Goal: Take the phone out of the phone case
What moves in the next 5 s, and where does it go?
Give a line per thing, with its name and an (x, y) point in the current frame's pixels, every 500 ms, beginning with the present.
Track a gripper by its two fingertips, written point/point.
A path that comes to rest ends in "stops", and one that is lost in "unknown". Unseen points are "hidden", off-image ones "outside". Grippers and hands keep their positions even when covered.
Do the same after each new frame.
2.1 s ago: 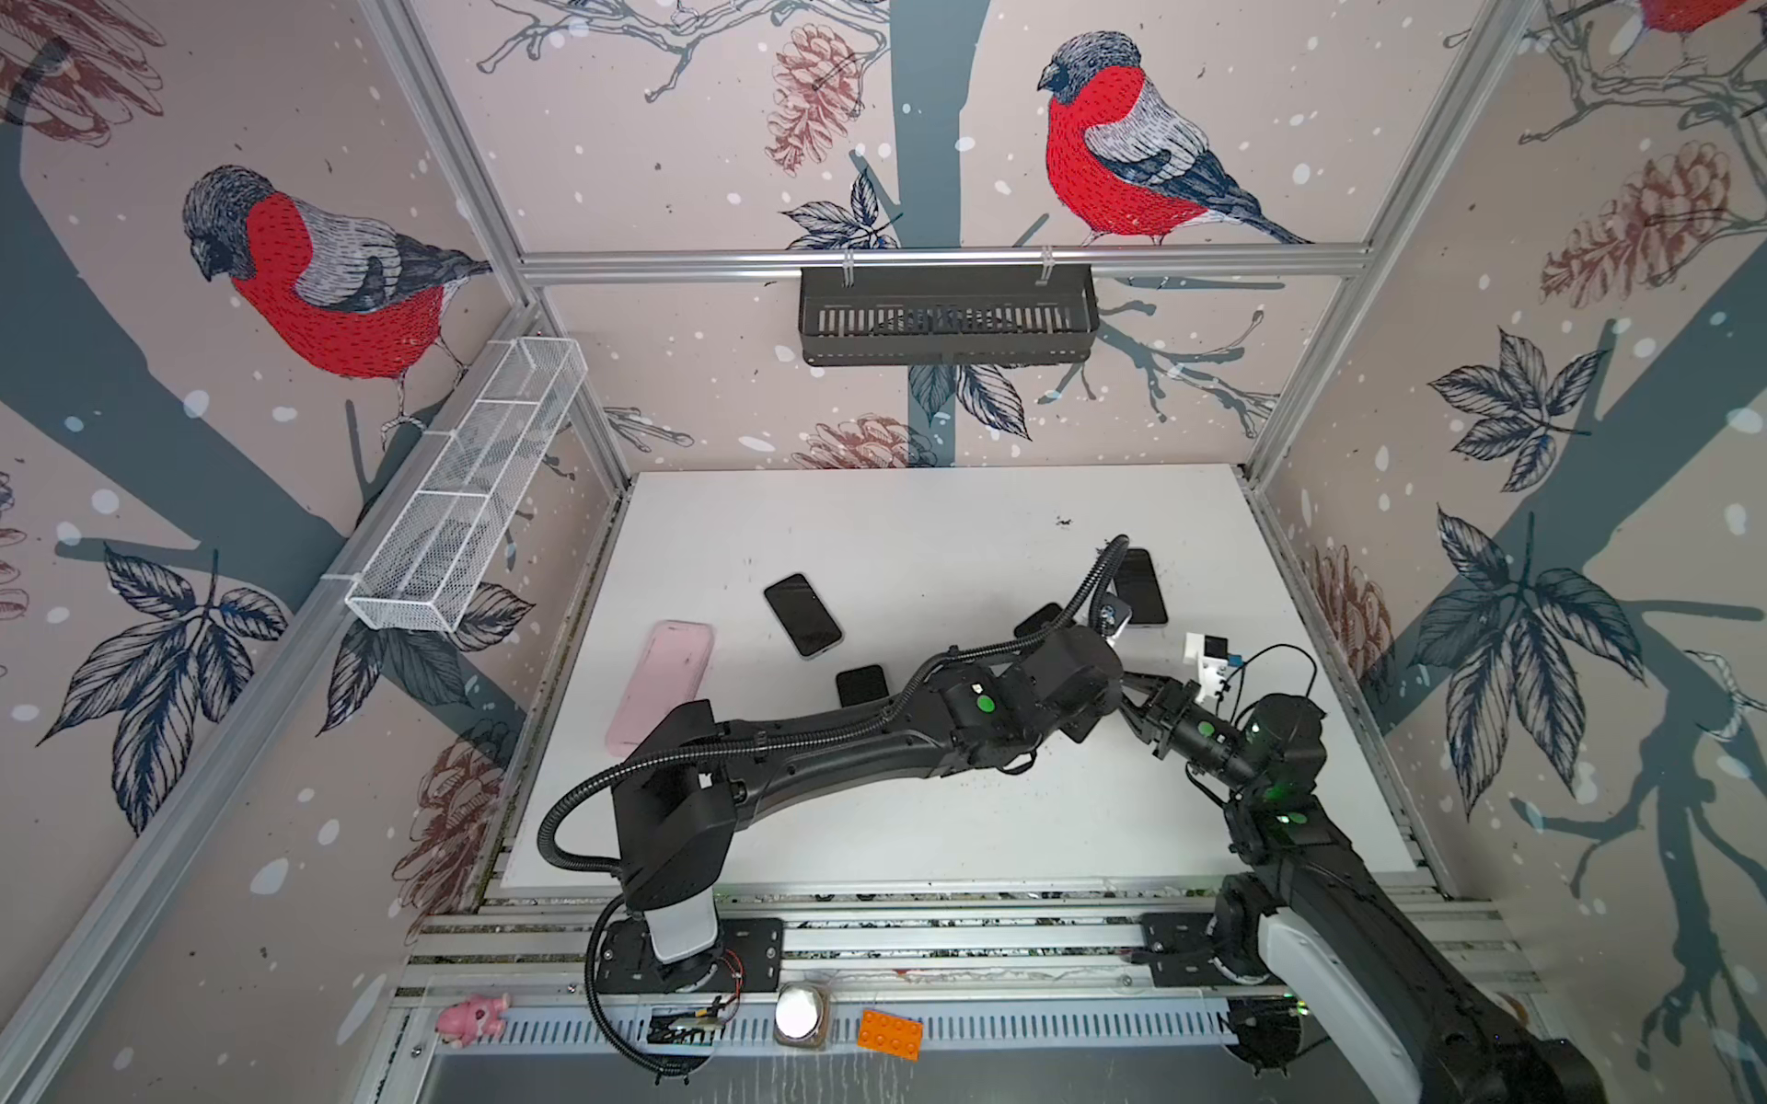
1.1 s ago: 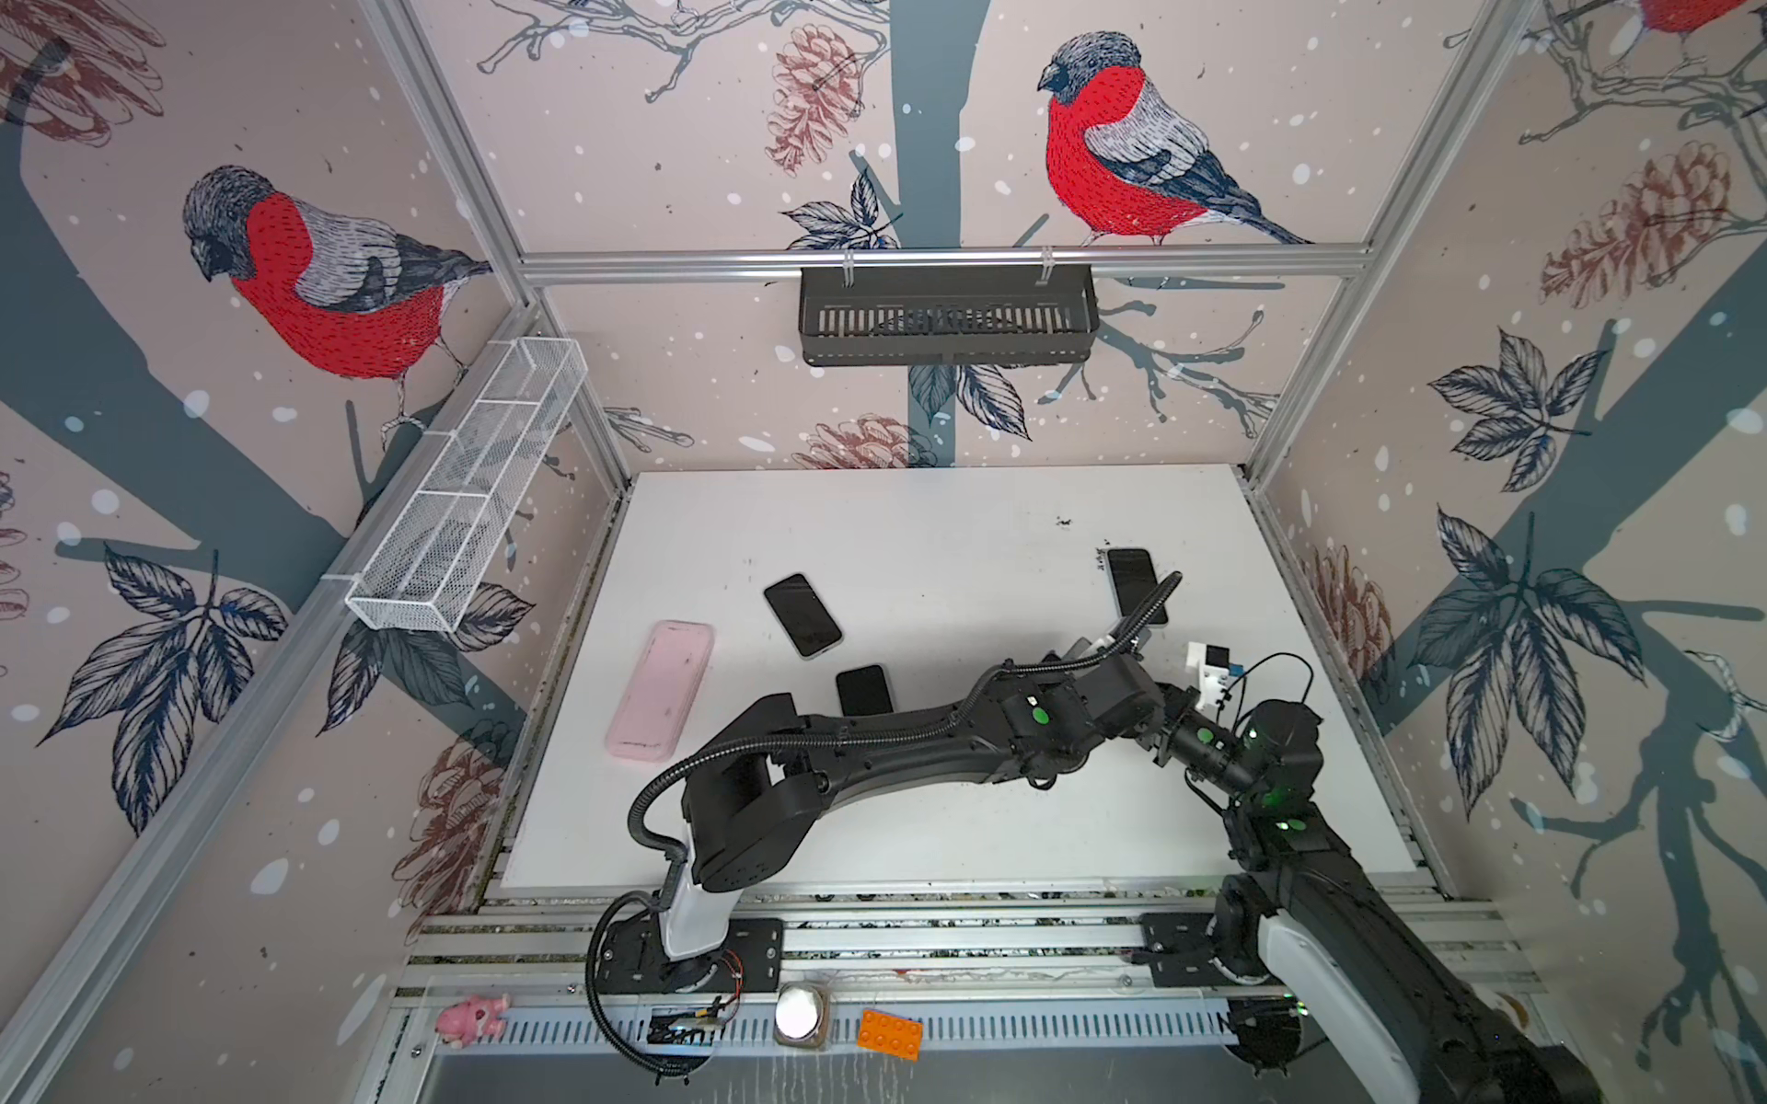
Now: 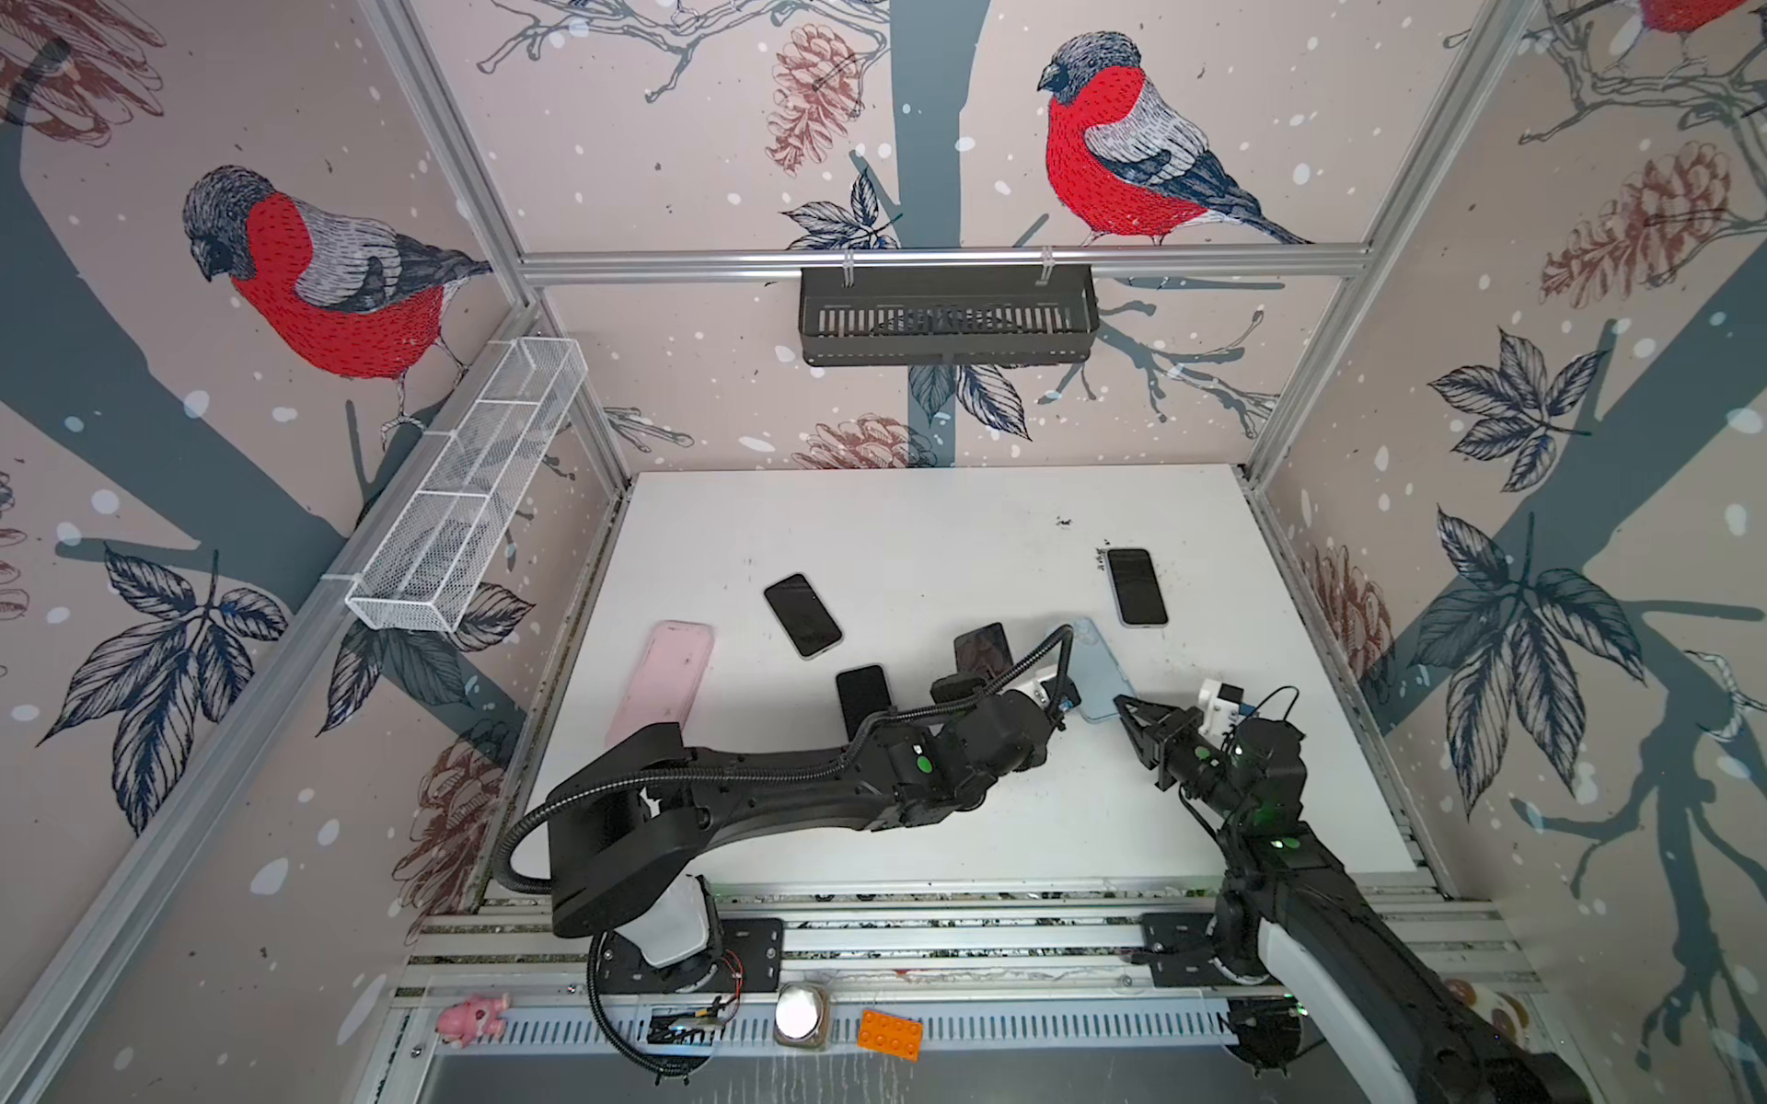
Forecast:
light blue phone case: (1093, 668) (1061, 672) (1041, 676) stops
robot's left gripper: (986, 667)/(988, 673) (978, 682)/(979, 687) (983, 696)/(983, 702) (988, 685)/(991, 721) (984, 675)/(994, 733) (969, 679)/(985, 737) (959, 641)/(1003, 696) (909, 606)/(983, 643) (858, 615)/(930, 631) (854, 632)/(924, 647) (859, 640)/(927, 652)
robot's right gripper: (1116, 700)/(1116, 704) (1092, 706)/(1092, 710) (1066, 699)/(1067, 704) (1058, 705)/(1058, 709) (1057, 712)/(1058, 719) (1041, 716)/(1041, 726) (1043, 707)/(1047, 732) (1067, 674)/(1089, 716) (1113, 661)/(1166, 690) (1131, 625)/(1195, 647) (1144, 617)/(1209, 639)

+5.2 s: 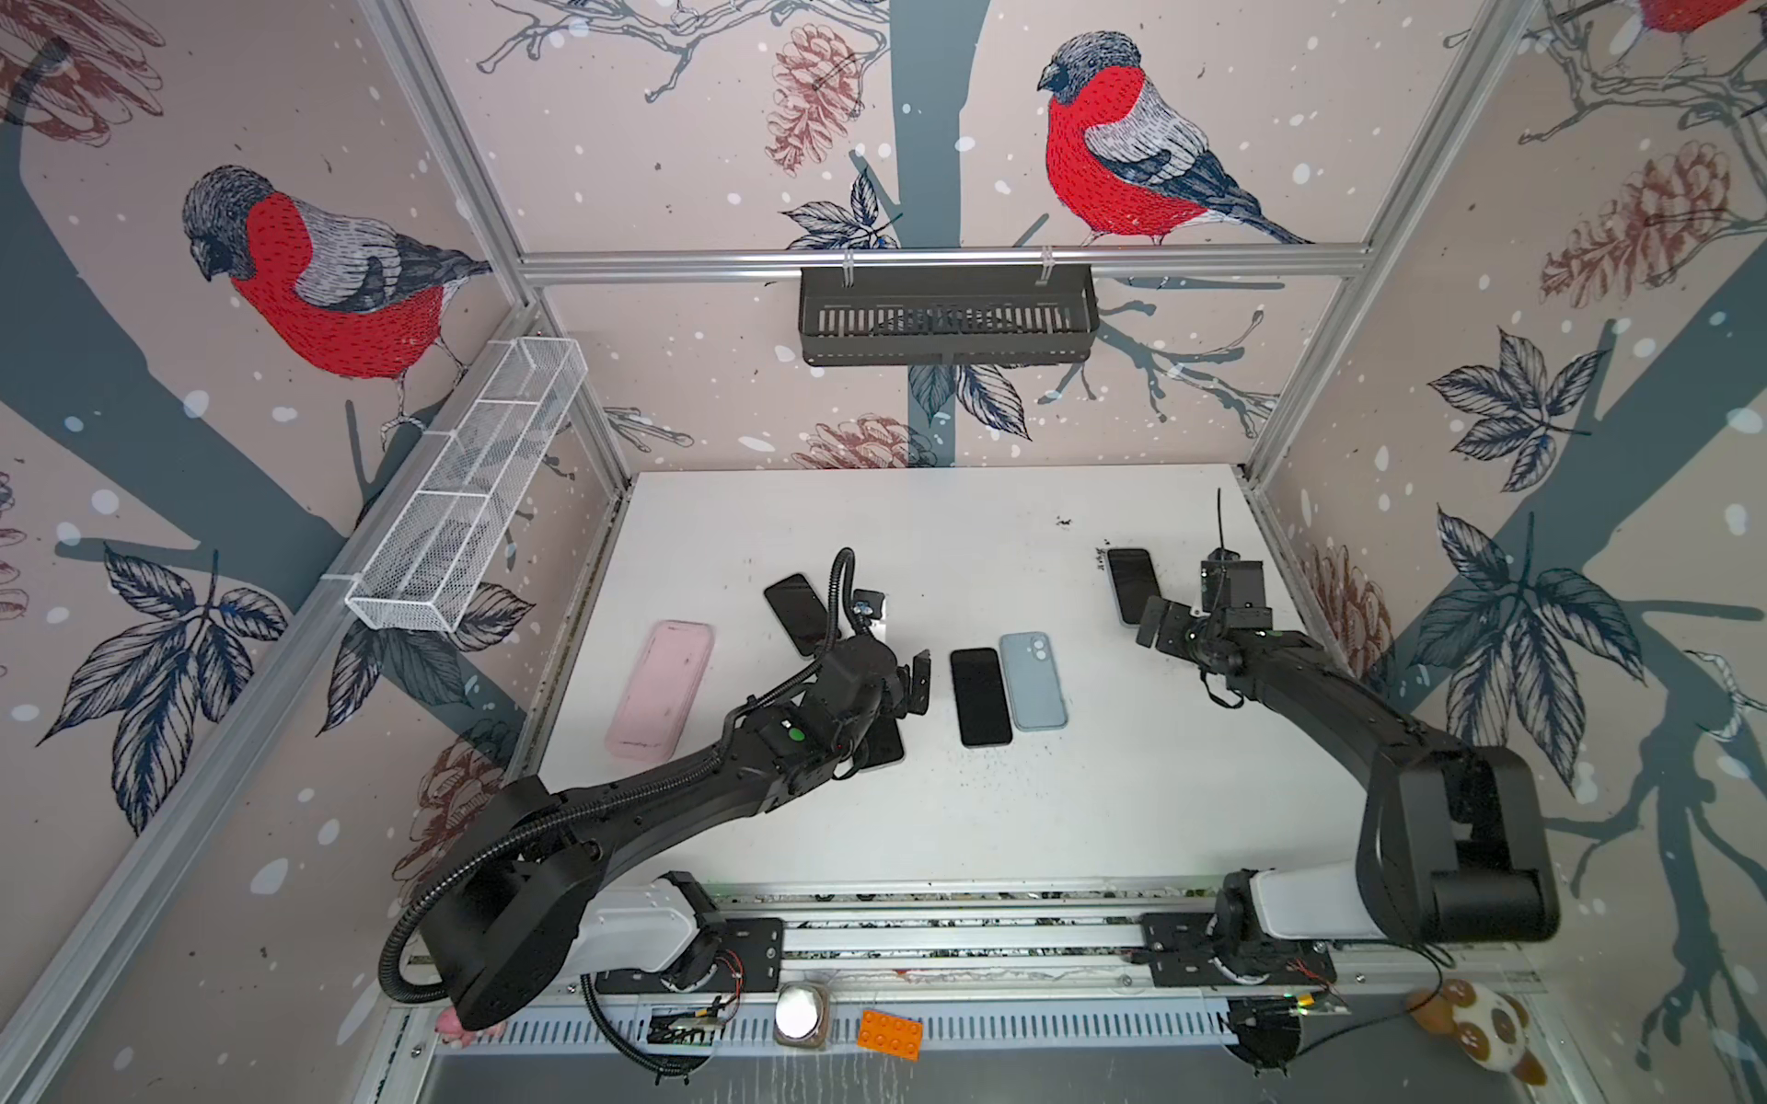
black phone in a pale case: (1135, 585) (1135, 585) (1133, 585) (1131, 584) (1129, 582) (1097, 593) (1039, 601) (1004, 612) (985, 624) (971, 633) (969, 634)
robot's left gripper: (857, 643)/(925, 654) (857, 640)/(925, 651) (860, 643)/(927, 654) (867, 639)/(935, 650) (875, 638)/(941, 649) (886, 643)/(950, 653) (911, 637)/(972, 643) (919, 637)/(963, 631) (944, 646)/(969, 635) (948, 644)/(961, 635) (951, 639)/(954, 637)
robot's right gripper: (1145, 620)/(1209, 640) (1124, 613)/(1187, 628) (1114, 614)/(1176, 623) (1107, 597)/(1166, 606) (1106, 596)/(1153, 602) (1102, 605)/(1145, 608) (1038, 613)/(1081, 606) (983, 646)/(1022, 627) (973, 660)/(1010, 636) (967, 670)/(1002, 644) (965, 677)/(1000, 651)

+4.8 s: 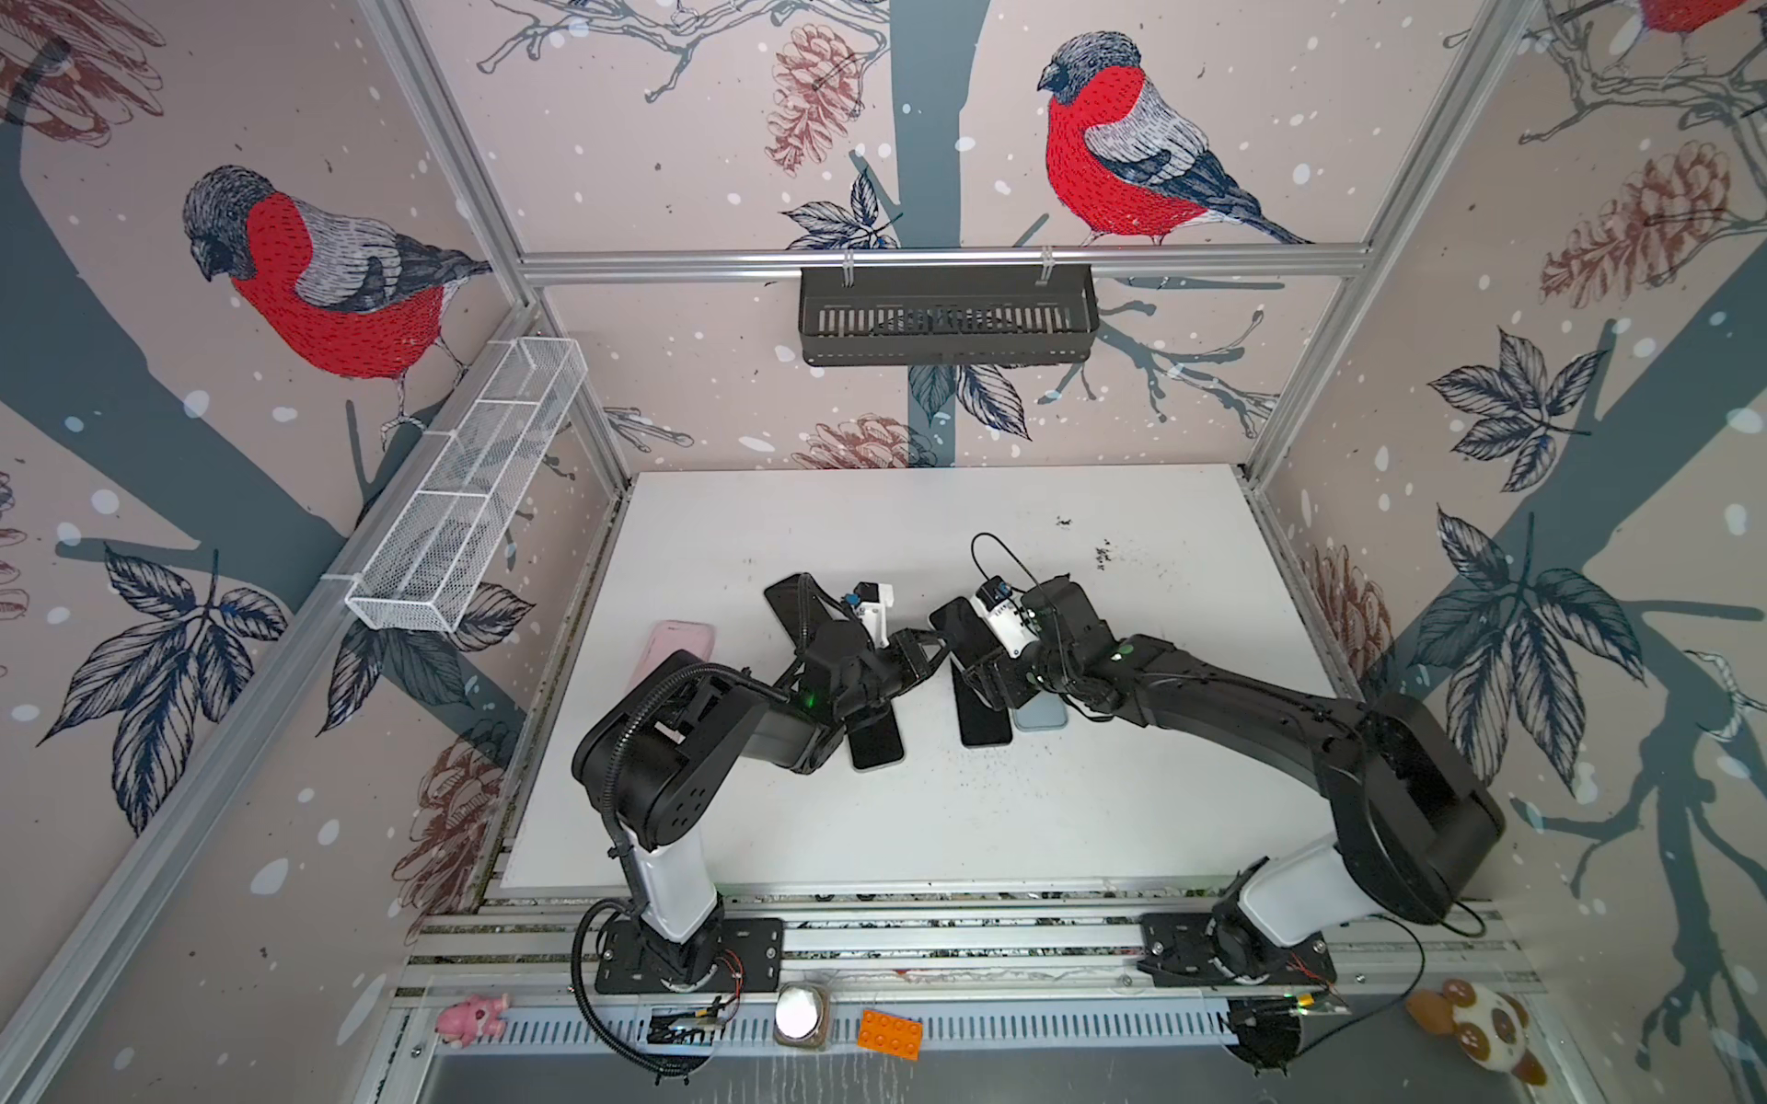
black phone in a pale case: (969, 638) (969, 629) (946, 599) (928, 577) (944, 582) (947, 585) (950, 586) (953, 588) (955, 582) stops
robot's left gripper: (950, 642)/(956, 637) (950, 633)/(952, 631) (913, 588)/(914, 586) (897, 578)/(897, 574) (913, 586)/(912, 582) (916, 587)/(915, 583) (919, 589)/(918, 585) (920, 589)/(919, 586) (919, 589)/(919, 586) (927, 582)/(926, 578) (929, 575)/(929, 570)
robot's right gripper: (965, 677)/(1000, 651) (966, 672)/(1001, 646) (1007, 645)/(1053, 625) (1024, 651)/(1042, 643) (1011, 635)/(1012, 630) (998, 635)/(995, 630) (988, 637)/(986, 635) stops

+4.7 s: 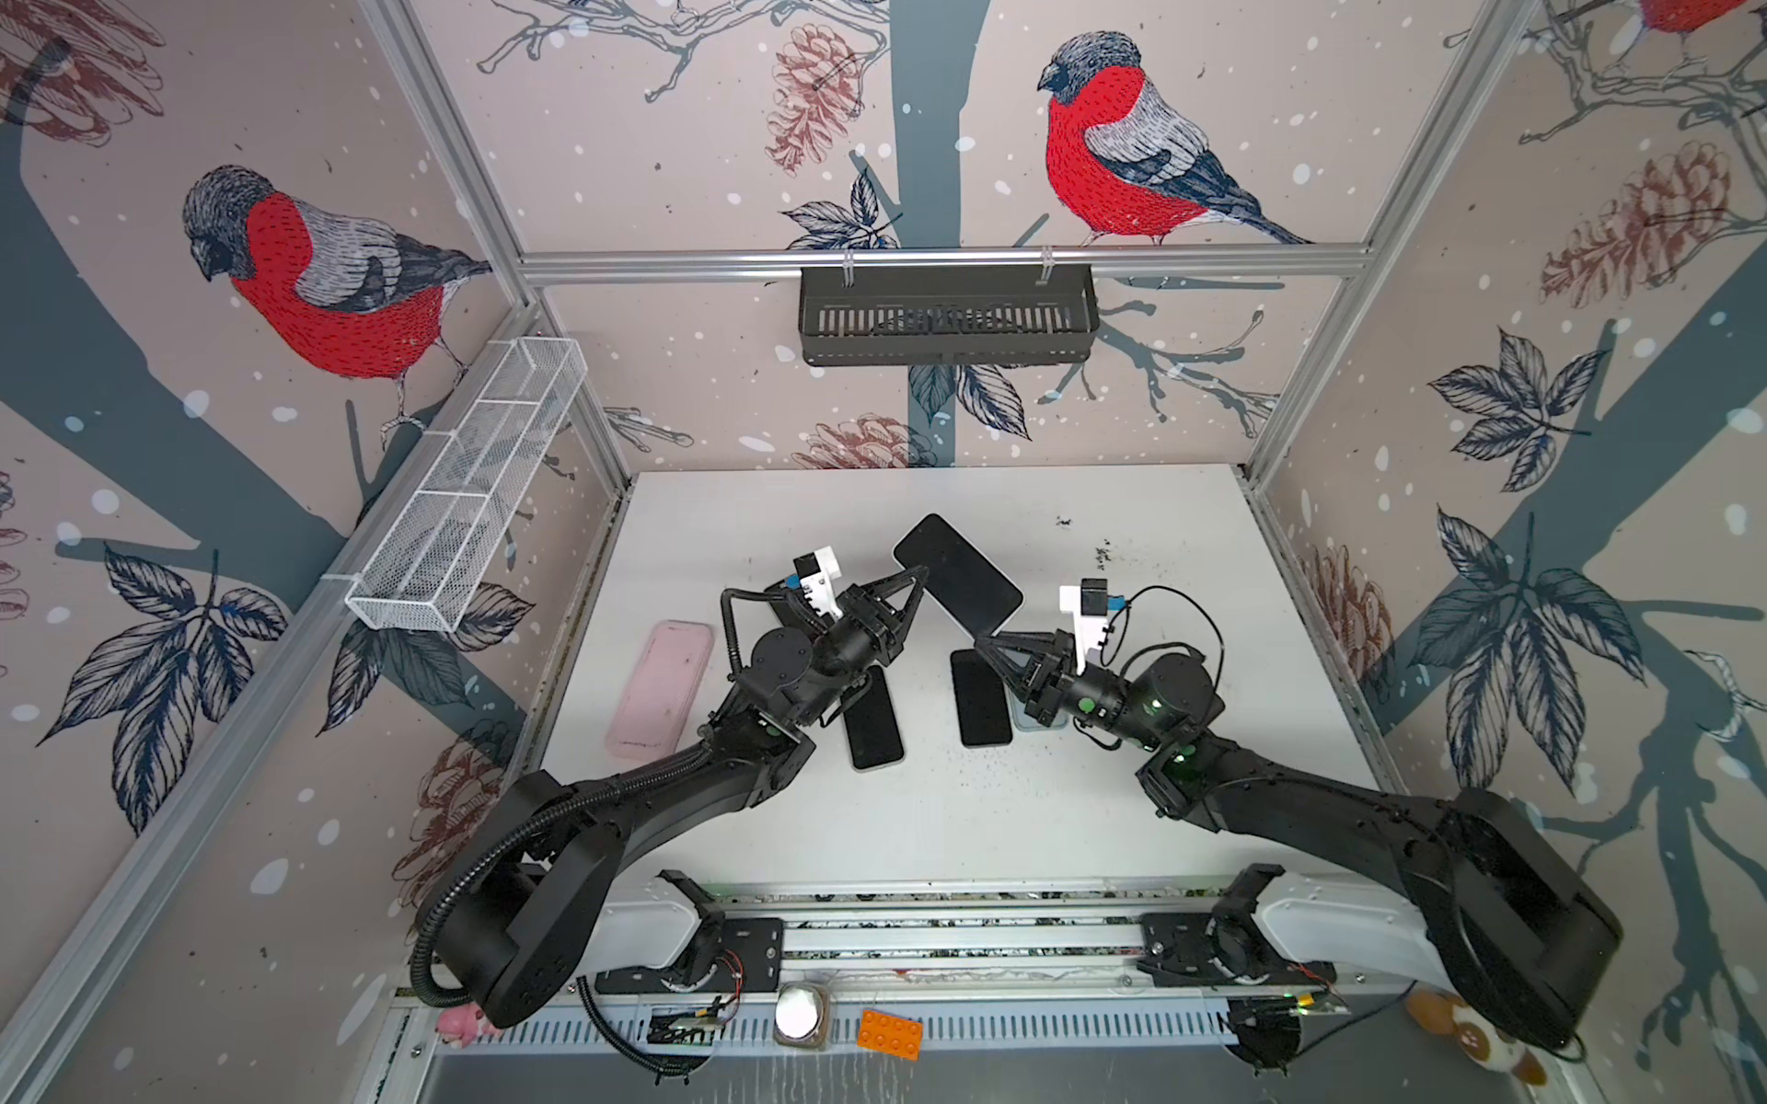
robot's right gripper: (977, 642)/(979, 638) (982, 637)/(984, 633) (983, 632)/(989, 625) (988, 628)/(997, 622) (1061, 616)/(1089, 605) (1059, 618)/(1062, 618) (1046, 621)/(1044, 622) (1045, 623)/(1043, 625) (1045, 622)/(1044, 622) (1050, 614)/(1047, 615) (1046, 593)/(1043, 595)

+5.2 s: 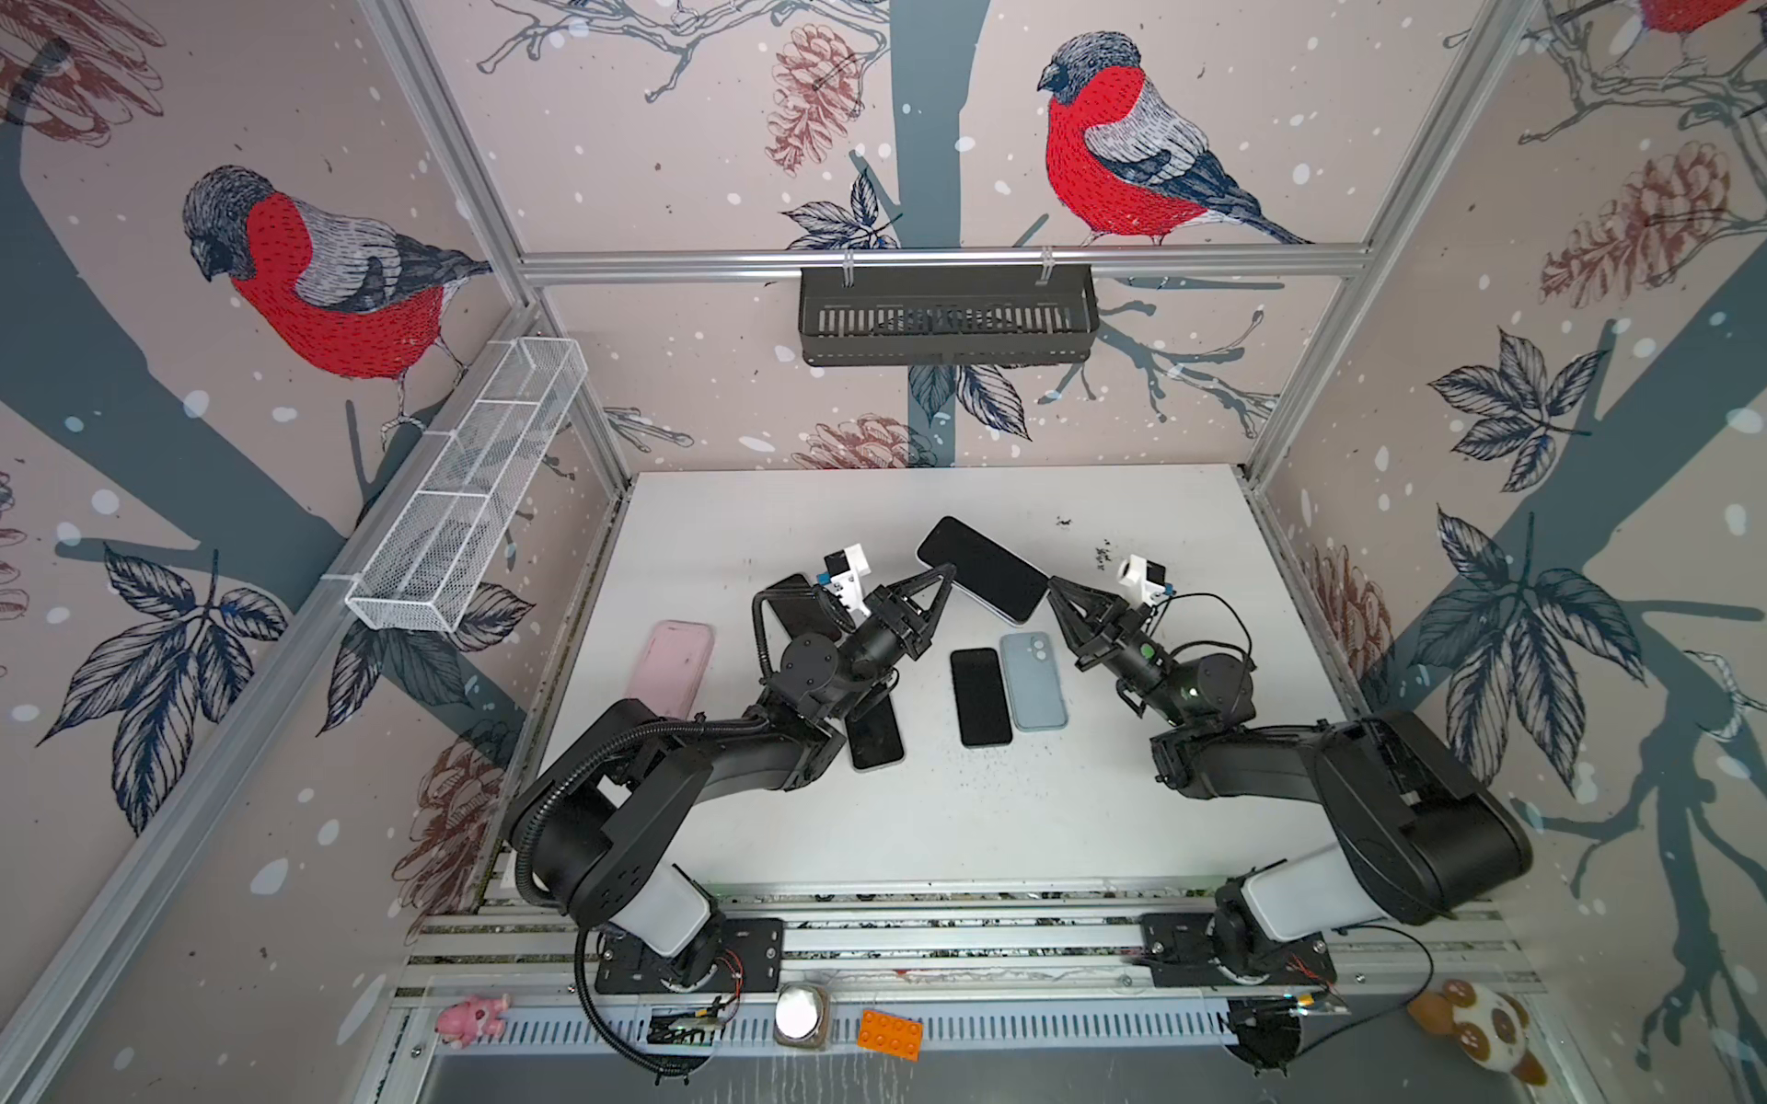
black phone in a pale case: (983, 566) (992, 565) (992, 559) (991, 558) (991, 558) (991, 552) (995, 529) (1000, 504) (1004, 478) (1009, 456) (1011, 448)
robot's left gripper: (954, 572)/(954, 569) (962, 570)/(961, 567) (958, 561)/(956, 559) (957, 561)/(956, 558) (958, 561)/(956, 559) (958, 560)/(957, 557) (968, 539)/(966, 536) (974, 516)/(971, 513) (979, 493)/(977, 490) (985, 471)/(982, 469) (988, 465)/(985, 463)
robot's right gripper: (1050, 582)/(1046, 585) (1051, 565)/(1046, 569) (1081, 562)/(1058, 580) (1077, 562)/(1051, 572) (1060, 568)/(1047, 573) (1057, 568)/(1051, 570) (1064, 530)/(1057, 534) (1067, 497)/(1060, 501) (1074, 475)/(1066, 478) (1078, 444)/(1067, 449) (1077, 431)/(1066, 436)

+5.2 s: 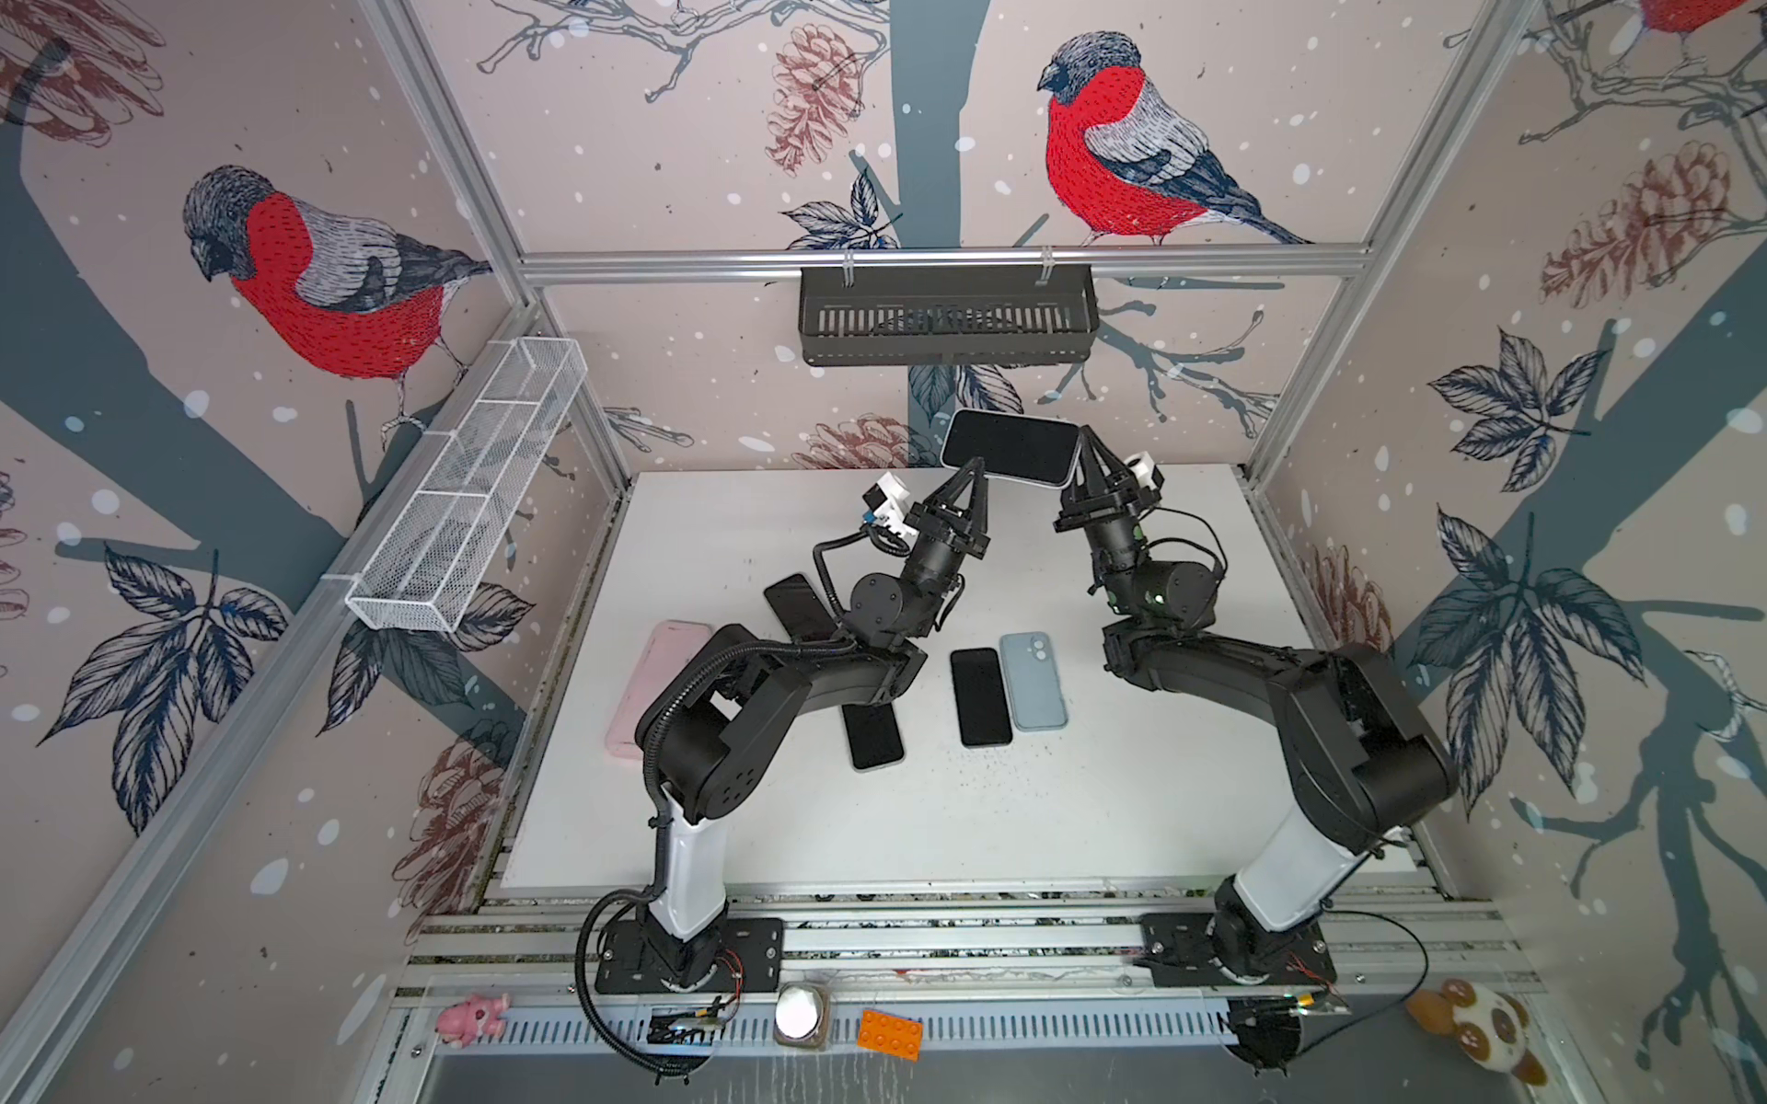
black phone in a pale case: (1011, 447) (1011, 433) (1011, 431) (1011, 425) (1033, 453) (1022, 477) (1030, 516) (1038, 519) (1041, 519) (1052, 530) (1057, 538)
robot's left gripper: (989, 465)/(986, 463) (988, 454)/(985, 451) (989, 452)/(986, 450) (988, 444)/(985, 442) (997, 464)/(994, 462) (986, 483)/(984, 480) (996, 518)/(995, 514) (1004, 523)/(1003, 519) (1008, 522)/(1007, 518) (1019, 531)/(1019, 527) (1024, 539)/(1023, 536)
robot's right gripper: (1075, 431)/(1064, 435) (1074, 421)/(1062, 425) (1071, 412)/(1060, 416) (1066, 426)/(1060, 428) (1114, 439)/(1082, 456) (1140, 496)/(1128, 514) (1113, 548)/(1108, 556) (1101, 558)/(1098, 565) stops

